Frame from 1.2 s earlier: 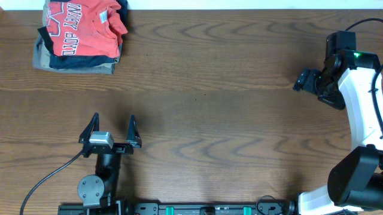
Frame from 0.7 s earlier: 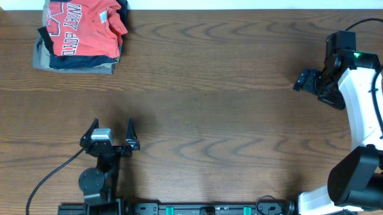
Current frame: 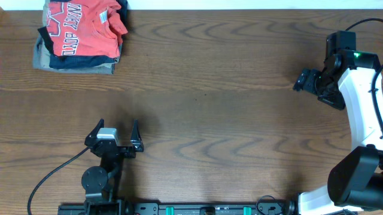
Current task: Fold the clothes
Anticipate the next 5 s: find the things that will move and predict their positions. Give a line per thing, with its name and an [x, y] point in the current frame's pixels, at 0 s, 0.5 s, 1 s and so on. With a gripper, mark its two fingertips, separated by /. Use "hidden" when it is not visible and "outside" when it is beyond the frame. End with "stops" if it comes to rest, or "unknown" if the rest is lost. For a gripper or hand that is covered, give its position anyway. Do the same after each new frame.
robot's right gripper: [300, 89]/[329, 102] [300, 89]/[329, 102] [300, 89]/[329, 102] [300, 89]/[329, 102] [309, 81]/[340, 96] [326, 78]/[360, 97] [322, 99]/[361, 112] [282, 118]/[314, 117] [275, 120]/[306, 117] [285, 119]/[317, 120] [285, 119]/[317, 120]

